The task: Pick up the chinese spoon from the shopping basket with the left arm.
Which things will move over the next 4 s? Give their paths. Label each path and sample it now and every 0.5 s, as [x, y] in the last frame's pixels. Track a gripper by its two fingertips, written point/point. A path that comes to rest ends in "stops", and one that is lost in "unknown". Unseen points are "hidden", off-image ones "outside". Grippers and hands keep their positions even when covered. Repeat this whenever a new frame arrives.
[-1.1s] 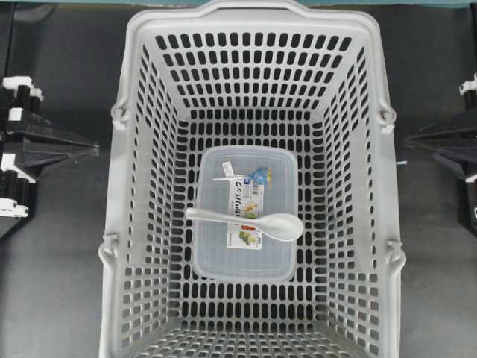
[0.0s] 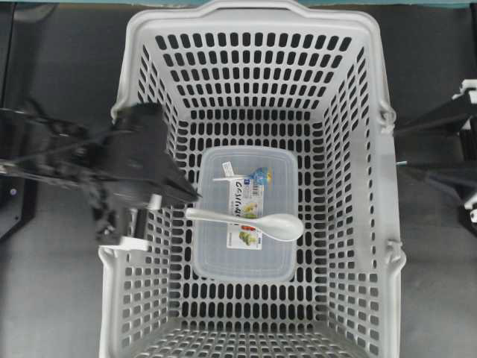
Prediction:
white chinese spoon: [249, 223] hidden hidden hidden [251, 222] [258, 219] [260, 219] [257, 226] [256, 228]
robot's left gripper: [196, 194]/[195, 199] [226, 192]/[218, 242] [244, 206]/[236, 257] [243, 218]/[241, 237] [248, 220]/[247, 231] [254, 207]/[255, 220] [253, 204]/[253, 218] [251, 211]/[252, 224] [251, 213]/[251, 227]
robot's right gripper: [404, 175]/[399, 125] [406, 185]/[399, 125] stops

